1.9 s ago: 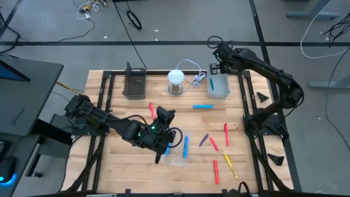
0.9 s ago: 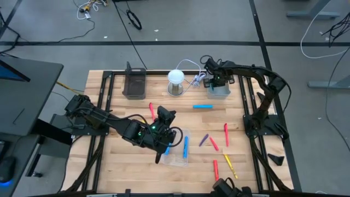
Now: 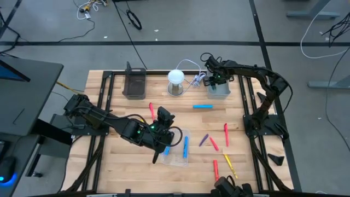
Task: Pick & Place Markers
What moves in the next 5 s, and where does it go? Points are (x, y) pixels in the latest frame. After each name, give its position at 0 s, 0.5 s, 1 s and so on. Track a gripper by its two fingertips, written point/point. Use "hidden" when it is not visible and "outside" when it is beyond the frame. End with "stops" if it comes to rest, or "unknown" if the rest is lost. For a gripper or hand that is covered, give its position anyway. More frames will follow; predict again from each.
red marker: (226, 135) (226, 135) (226, 135) (226, 135) (226, 135) (226, 135) (226, 135) (226, 135) (226, 134) (223, 129) (221, 125)
robot's left gripper: (175, 115)/(174, 120) (166, 107)/(166, 113) (159, 103)/(159, 109) (151, 102)/(152, 108) (146, 101)/(147, 107) stops
robot's right gripper: (213, 83)/(218, 82) (215, 76)/(220, 75) (220, 84)/(224, 83) (219, 100)/(223, 98) (220, 119)/(225, 118) (224, 126)/(229, 125) (227, 130)/(232, 130) (225, 137)/(229, 137) (225, 143)/(229, 143) (227, 142)/(228, 142) (227, 137)/(227, 137)

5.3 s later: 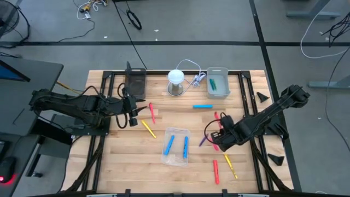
red marker: (219, 123) (202, 117) (185, 111) (178, 105) (170, 104) (160, 106) (159, 102) (151, 101) (138, 105) (127, 108) (126, 99)
robot's left gripper: (146, 100)/(147, 106) (146, 100)/(147, 106) (150, 105)/(151, 111) (153, 104)/(153, 110) (161, 104)/(162, 111) (166, 106)/(166, 112) (166, 107)/(166, 108) (159, 97)/(159, 98) (146, 102)/(147, 103) (125, 112)/(126, 112) (124, 105)/(125, 105)
robot's right gripper: (221, 132)/(222, 132) (206, 128)/(206, 127) (186, 120)/(186, 120) (178, 112)/(178, 112) (172, 110)/(172, 109) (163, 112)/(163, 111) (163, 111)/(163, 110) (169, 110)/(170, 105) stops

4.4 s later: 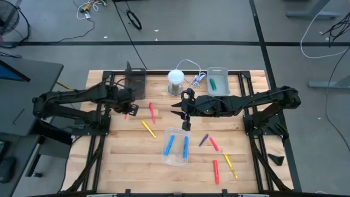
red marker: (127, 109) (125, 103) (130, 82) (131, 83) (131, 84) (132, 84) (137, 86) stops
robot's left gripper: (128, 111)/(129, 111) (124, 106)/(125, 107) (129, 86)/(131, 86) (128, 79)/(129, 79) (130, 84)/(131, 84) (129, 86)/(133, 86) (131, 82)/(137, 83) (137, 77)/(141, 82) (144, 86)/(146, 93) (140, 101)/(140, 109) (141, 108)/(142, 116)
robot's right gripper: (171, 111)/(172, 106) (170, 110)/(171, 105) (170, 110)/(171, 105) (170, 110)/(171, 105) (170, 109)/(170, 104) (170, 109)/(170, 104) (171, 109)/(171, 104) (172, 107)/(173, 102) (171, 109)/(173, 104) (174, 116)/(176, 112) (179, 125)/(180, 122)

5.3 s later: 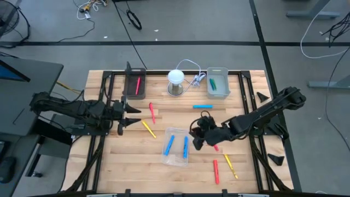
yellow marker: (230, 165) (230, 165) (230, 165) (230, 165) (230, 165) (230, 165) hidden hidden hidden (207, 133) (193, 120)
robot's right gripper: (189, 133)/(191, 130) (208, 148)/(211, 146) (227, 162)/(230, 160) (238, 166)/(242, 165) (237, 168)/(240, 166) (233, 169)/(237, 167) (231, 171)/(234, 169) (231, 171)/(233, 170) (227, 164)/(228, 164) (210, 141)/(210, 141) (192, 122)/(193, 121)

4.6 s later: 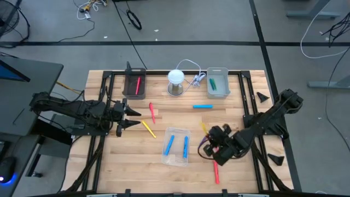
yellow marker: (207, 133) (189, 117) (172, 111) (170, 108) (168, 107) (168, 110) (168, 109) (168, 109) (168, 109) (165, 103) (151, 99)
robot's left gripper: (142, 115)/(141, 122) (142, 115)/(141, 122) (142, 112)/(141, 120) (151, 111)/(151, 119) (161, 109)/(161, 117) (173, 111)/(174, 119) (172, 113)/(173, 116) (173, 112)/(173, 115) (173, 113)/(173, 114) (170, 106)/(170, 108) (151, 98)/(152, 99)
robot's right gripper: (206, 135)/(207, 135) (189, 120)/(189, 119) (172, 113)/(172, 113) (168, 110)/(168, 110) (167, 112)/(167, 111) (167, 113)/(167, 113) (167, 112)/(167, 111) (167, 112)/(167, 112) (167, 112)/(167, 112) (168, 111)/(168, 106) (168, 109)/(170, 101)

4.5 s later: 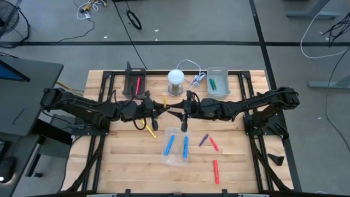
yellow marker: (165, 103) (151, 99) (137, 94) (124, 90) (124, 79) (125, 67) (130, 76) hidden hidden hidden hidden
robot's left gripper: (170, 106)/(170, 108) (151, 98)/(152, 99) (131, 101)/(132, 101) (124, 101)/(125, 101) (127, 87)/(128, 87) (128, 82)/(129, 82) (131, 87)/(132, 86) (131, 90)/(133, 90) (131, 90)/(136, 90) (134, 87)/(138, 88) (134, 94)/(139, 95)

